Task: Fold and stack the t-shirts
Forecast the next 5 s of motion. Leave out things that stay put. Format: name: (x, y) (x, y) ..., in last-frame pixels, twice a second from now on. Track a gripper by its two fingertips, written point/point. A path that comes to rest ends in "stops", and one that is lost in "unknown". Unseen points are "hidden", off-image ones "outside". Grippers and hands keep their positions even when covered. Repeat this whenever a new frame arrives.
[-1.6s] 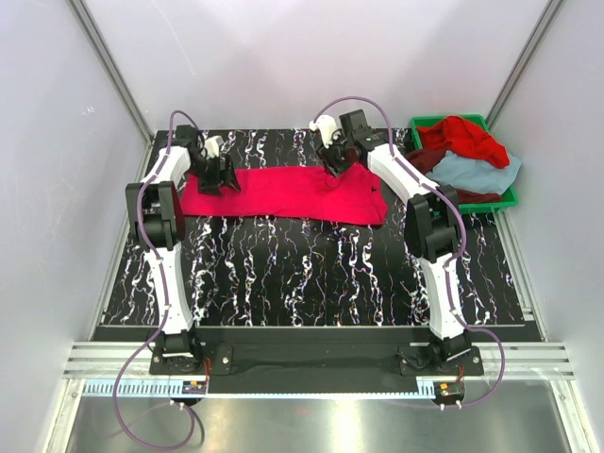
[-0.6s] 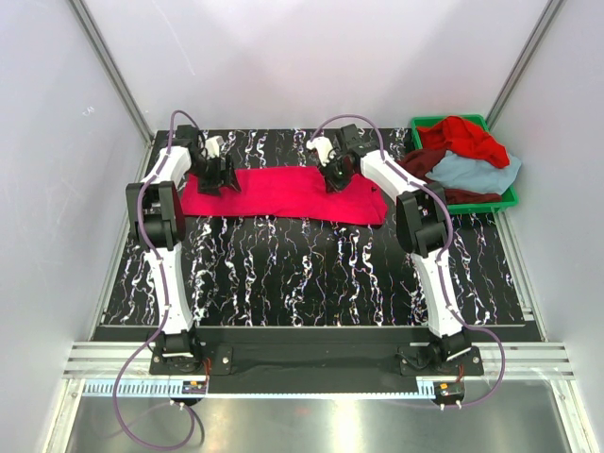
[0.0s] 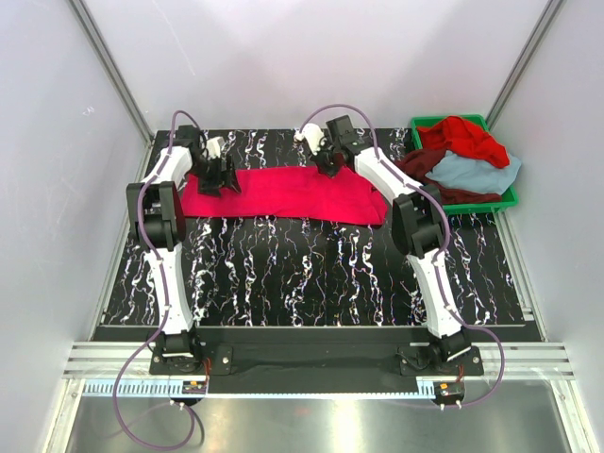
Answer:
robot's left gripper: (222, 196)/(241, 193) (222, 198)/(241, 194) (215, 189)/(239, 186) (204, 173)/(229, 173) (209, 179)/(233, 179) (212, 189)/(236, 189) (211, 216)/(236, 215) (189, 191)/(218, 194) (173, 207)/(199, 207) (188, 214)/(203, 214) (200, 219)/(200, 219)
robot's right gripper: (321, 171)/(321, 171) (320, 176)/(328, 164) (323, 163)/(340, 149) (335, 192)/(354, 191) (329, 186)/(347, 187) (334, 181)/(352, 184) (332, 175)/(349, 177) (339, 169)/(358, 171) (353, 184)/(372, 188) (351, 191)/(370, 195) (350, 186)/(369, 189)

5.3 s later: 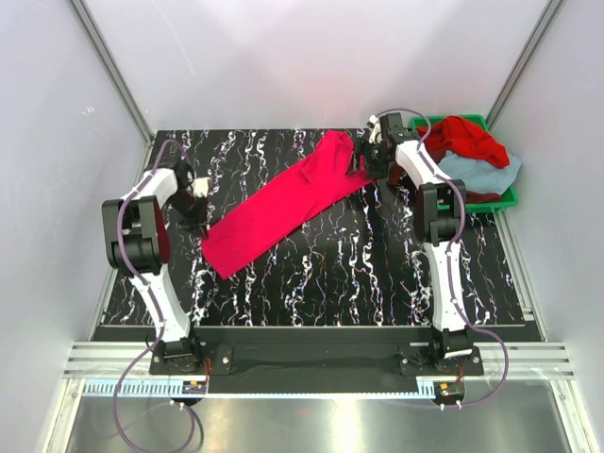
crimson t-shirt: (290, 201) (296, 209) (299, 210) (299, 210) (300, 210) (305, 214) (313, 217) (320, 216) (319, 215) (315, 215) (312, 214)
robot's left gripper: (208, 239)/(208, 239) (232, 262)/(232, 262) (244, 268)/(244, 268) (247, 266)/(247, 266) (247, 266)/(247, 266) (261, 278)/(261, 278) (272, 285)/(272, 285) (294, 278)/(294, 278) (291, 279)/(291, 279) (270, 272)/(270, 272) (269, 274)/(269, 274)
robot's right gripper: (348, 175)/(366, 177) (345, 158)/(363, 160) (346, 160)/(365, 162) (352, 158)/(371, 161) (358, 167)/(363, 167) (360, 163)/(360, 163) (359, 157)/(359, 157) (363, 157)/(379, 156) (344, 231)/(353, 217) (320, 293)/(323, 278) (288, 311)/(289, 294)

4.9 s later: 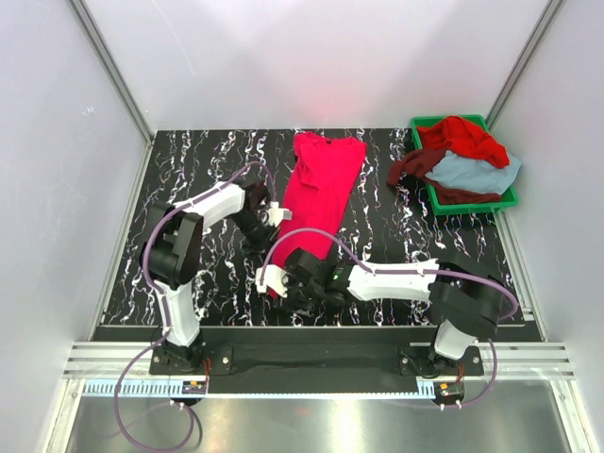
crimson t-shirt: (312, 214) (311, 213) (311, 213) (312, 208) (316, 200) (317, 198) (318, 195) (318, 191) stops
robot's left gripper: (269, 274)/(269, 274) (266, 272)/(266, 272) (266, 271)/(266, 271) (266, 271)/(266, 271) (275, 257)/(275, 257) (284, 237)/(284, 237) (284, 216)/(284, 216) (285, 206)/(285, 206) (288, 193)/(289, 193) (268, 180)/(287, 186) (269, 192)/(287, 197)
robot's right gripper: (289, 310)/(290, 294) (291, 313)/(292, 297) (289, 305)/(289, 301) (307, 290)/(307, 289) (326, 270)/(326, 270) (335, 250)/(335, 250) (335, 220)/(335, 220) (335, 205)/(335, 204) (336, 204)/(336, 204) (340, 206)/(345, 199) (339, 188)/(352, 175)

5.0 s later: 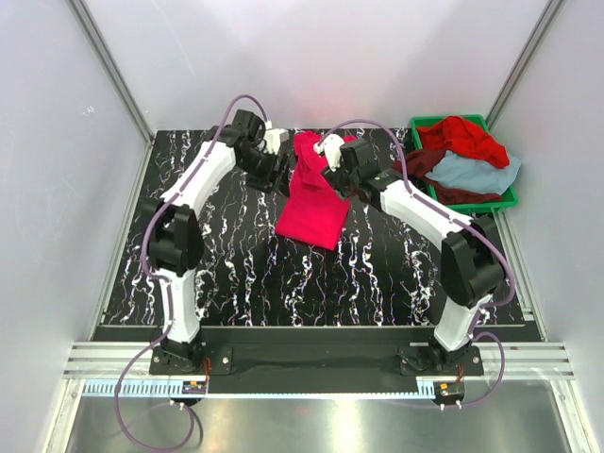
crimson t-shirt: (319, 189) (319, 189) (319, 189) (319, 189) (319, 189) (319, 189) (318, 188) (311, 185) (310, 185) (310, 185) (310, 199)
robot's left gripper: (270, 194)/(288, 198) (283, 195)/(296, 197) (287, 186)/(299, 189) (293, 193)/(300, 194) (299, 195)/(299, 195) (299, 195)/(299, 195) (295, 191)/(295, 191) (285, 187)/(285, 187) (271, 183)/(286, 187) (276, 193)/(279, 194) (284, 217)/(284, 217)
robot's right gripper: (339, 187)/(352, 176) (338, 200)/(351, 190) (339, 204)/(352, 194) stops

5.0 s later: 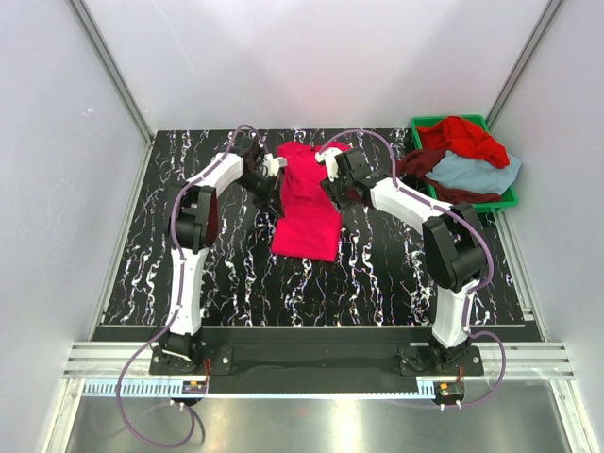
crimson t-shirt: (310, 200) (308, 211) stops
robot's left gripper: (284, 217)/(284, 217) (287, 229)/(287, 229) (267, 226)/(280, 225) (258, 251)/(271, 248) (265, 263)/(278, 258) (277, 275)/(289, 272) (279, 272)/(290, 269) (279, 273)/(289, 270) (278, 276)/(286, 273) (281, 275)/(281, 275) (281, 266)/(281, 266)
robot's right gripper: (336, 206)/(348, 196) (338, 208)/(350, 199) (341, 211)/(353, 201) (342, 228)/(355, 227) (335, 251)/(345, 255) (344, 270)/(354, 273) (342, 272)/(352, 275) (340, 270)/(349, 273) (337, 270)/(346, 274) (341, 272)/(341, 272) (341, 257)/(341, 257)

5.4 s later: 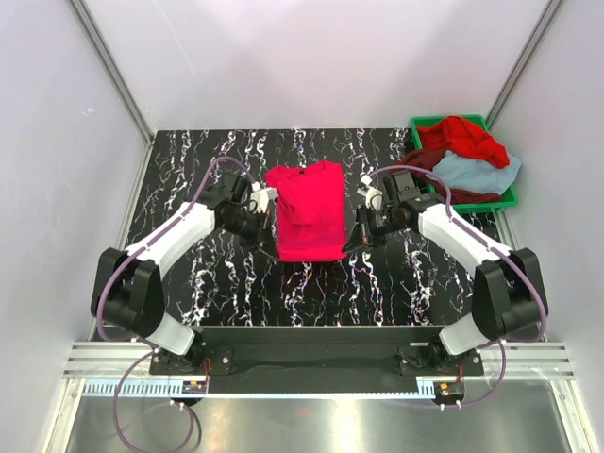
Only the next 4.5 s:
crimson t-shirt: (310, 210) (311, 208) (311, 198) (309, 193) stops
robot's left gripper: (278, 259)/(278, 259) (279, 226)/(279, 226) (276, 172)/(276, 172) (279, 175)/(279, 175) (280, 170)/(280, 170) (279, 169)/(280, 169) (258, 149)/(274, 150) (261, 156)/(275, 157) (268, 171)/(281, 172) (274, 169)/(287, 170)
robot's right gripper: (345, 251)/(345, 251) (343, 221)/(343, 221) (338, 173)/(338, 173) (330, 170)/(330, 170) (330, 171)/(330, 171) (329, 171)/(332, 171) (333, 146)/(342, 144) (336, 146)/(345, 142) (334, 163)/(343, 160) (331, 168)/(339, 165)

